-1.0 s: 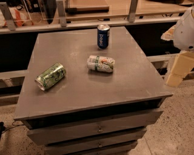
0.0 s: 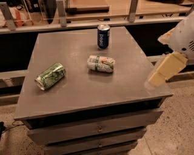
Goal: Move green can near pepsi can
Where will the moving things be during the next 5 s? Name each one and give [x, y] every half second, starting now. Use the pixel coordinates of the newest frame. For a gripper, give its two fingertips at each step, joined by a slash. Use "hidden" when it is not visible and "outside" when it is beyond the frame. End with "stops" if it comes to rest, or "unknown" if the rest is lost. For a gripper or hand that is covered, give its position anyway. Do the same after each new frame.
robot gripper with yellow fingers: [148, 87]/[159, 40] [123, 86]/[140, 42] [122, 78]/[134, 34] [132, 68]/[133, 22] [143, 53]/[134, 1] [133, 49]/[125, 0] [110, 50]/[106, 0] [100, 41]/[92, 0] [90, 33]/[78, 0] [69, 41]/[34, 7] [58, 57]/[1, 27]

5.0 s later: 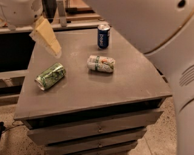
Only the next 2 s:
robot gripper with yellow fingers: [58, 57]/[1, 27] [60, 67]/[6, 50] [63, 74]/[15, 64] [70, 80]/[27, 71] [75, 85]/[38, 70]

